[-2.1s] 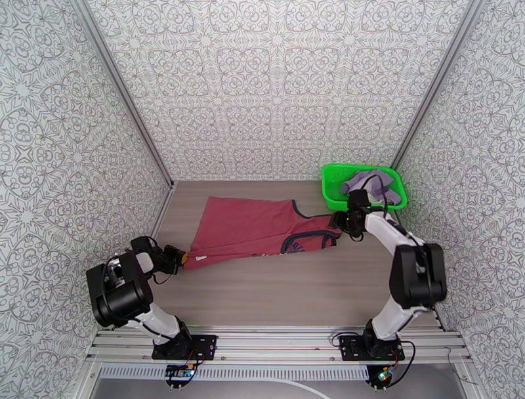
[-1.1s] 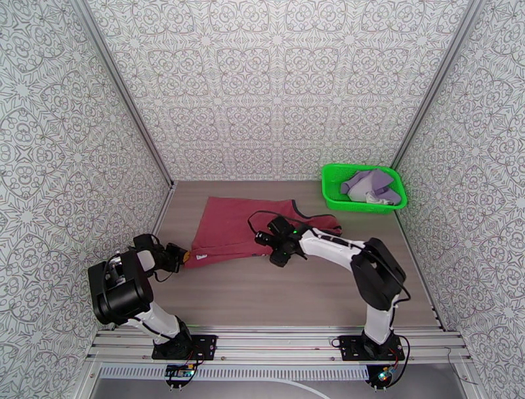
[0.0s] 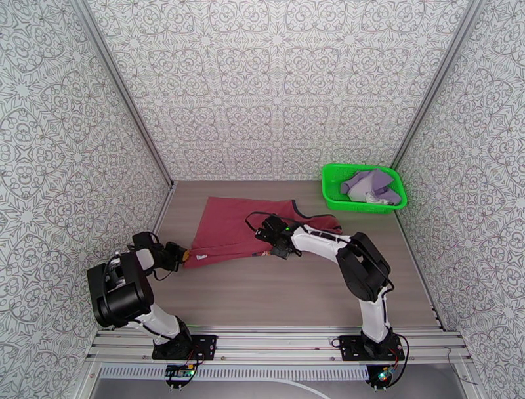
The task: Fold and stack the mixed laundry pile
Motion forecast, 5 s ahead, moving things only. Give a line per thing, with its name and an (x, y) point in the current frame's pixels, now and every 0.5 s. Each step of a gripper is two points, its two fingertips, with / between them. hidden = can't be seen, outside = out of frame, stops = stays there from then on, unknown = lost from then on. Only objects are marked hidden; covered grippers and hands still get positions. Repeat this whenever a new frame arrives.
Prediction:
red tank top with dark trim: (256, 230) (257, 236) (259, 242) (261, 250) (262, 251) (262, 248) (262, 245) stops
left gripper: (188, 258)/(190, 255) (191, 265)/(193, 261) (192, 272)/(194, 269) (188, 281)/(189, 278) (188, 282)/(190, 278) (189, 278)/(192, 271) (189, 273)/(193, 263) (184, 268)/(191, 249) (186, 266)/(193, 248) (186, 266)/(193, 249) (188, 271)/(196, 256)
right gripper: (269, 254)/(268, 251) (273, 270)/(272, 268) (277, 286)/(276, 283) (278, 299)/(277, 296) (278, 298)/(277, 296) (279, 287)/(278, 285) (280, 278)/(279, 275) (279, 275)/(278, 273) (280, 271)/(280, 269) stops

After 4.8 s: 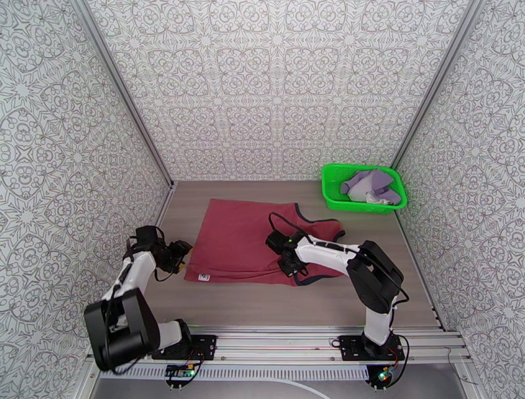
left gripper: (185, 266)/(192, 250) (192, 279)/(201, 264) (193, 275)/(200, 264) (192, 264)/(194, 261) (191, 259)/(195, 254) (192, 263)/(199, 254) (191, 256)/(200, 247) (192, 252)/(201, 243) (192, 249)/(201, 241) (193, 246)/(202, 238) (198, 257)/(208, 248)
right gripper: (281, 268)/(281, 265) (281, 268)/(281, 265) (281, 268)/(281, 265) (281, 267)/(281, 265) (281, 267)/(281, 264) (282, 266)/(281, 264) (286, 269)/(281, 259) (288, 267)/(284, 256) (291, 264)/(288, 253) (294, 261)/(291, 250) (304, 267)/(303, 256)

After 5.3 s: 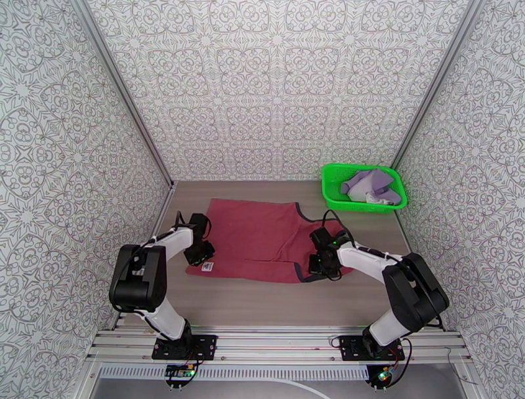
left gripper: (203, 265)/(212, 255) (209, 267)/(218, 258) (206, 257)/(216, 250) (206, 235)/(216, 229) (205, 213)/(216, 209) (206, 207)/(217, 204) (208, 208)/(219, 207) (215, 209)/(220, 208) (217, 209)/(220, 209) (217, 211)/(220, 211) (212, 212)/(215, 212)
right gripper: (312, 272)/(311, 260) (317, 269)/(318, 257) (321, 262)/(321, 250) (305, 244)/(305, 233) (290, 226)/(289, 216) (284, 219)/(282, 209) (283, 213)/(281, 203) (289, 205)/(289, 197) (293, 204)/(293, 199) stops

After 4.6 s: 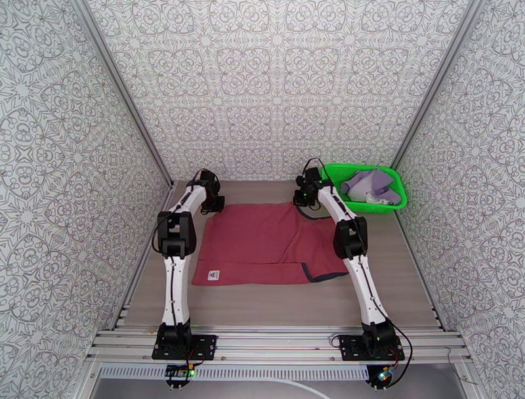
left gripper: (217, 212)/(220, 212) (211, 213)/(214, 213) (209, 215)/(212, 215) (206, 217)/(210, 217) (206, 223)/(209, 223) (206, 231)/(210, 231) (201, 234)/(210, 234) (200, 231)/(210, 230) (205, 231)/(215, 230) (207, 241)/(218, 239) (206, 240)/(218, 238)
right gripper: (294, 204)/(294, 202) (294, 204)/(294, 201) (295, 212)/(295, 209) (298, 218)/(298, 215) (298, 224)/(298, 222) (296, 231)/(296, 226) (297, 231)/(296, 220) (298, 231)/(297, 220) (298, 239)/(298, 226) (299, 241)/(298, 227) (299, 233)/(298, 223)

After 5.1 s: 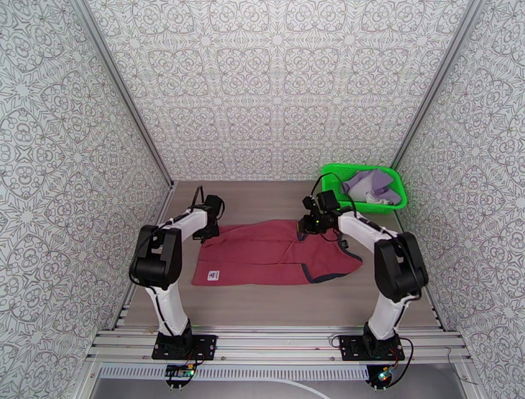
red tank top with dark trim: (274, 254) (280, 254) (289, 255) (294, 255) (301, 255) (308, 255) (312, 255) stops
left gripper: (206, 239)/(217, 237) (207, 240)/(219, 238) (209, 236)/(220, 234) (211, 231)/(222, 228) (206, 229)/(216, 226) (201, 228)/(211, 224) (214, 230)/(226, 227) (231, 232)/(245, 230) (233, 235)/(245, 232) (240, 235)/(244, 234) (240, 236)/(243, 235)
right gripper: (299, 231)/(299, 222) (303, 241)/(303, 230) (310, 239)/(310, 228) (312, 237)/(312, 226) (318, 245)/(318, 234) (325, 253)/(324, 243) (303, 255)/(302, 244) (276, 256)/(274, 244) (230, 282)/(228, 269) (235, 287)/(233, 275) (237, 283)/(236, 280)

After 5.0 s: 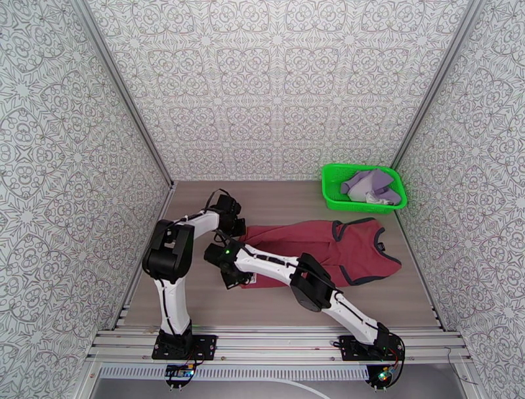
red tank top with dark trim: (315, 255) (320, 255) (325, 255) stops
left gripper: (240, 236)/(243, 235) (255, 231)/(259, 230) (271, 226)/(274, 226) (285, 226)/(288, 226) (294, 229)/(297, 229) (294, 232)/(302, 232) (293, 225)/(310, 226) (283, 213)/(303, 214) (270, 217)/(286, 217) (270, 228)/(281, 228) (273, 233)/(278, 232)
right gripper: (237, 283)/(236, 280) (252, 283)/(251, 280) (267, 283)/(266, 279) (286, 285)/(285, 281) (298, 288)/(297, 285) (303, 291)/(301, 283) (311, 286)/(310, 275) (316, 274)/(315, 262) (306, 255)/(305, 243) (293, 243)/(293, 233) (285, 250)/(284, 238)

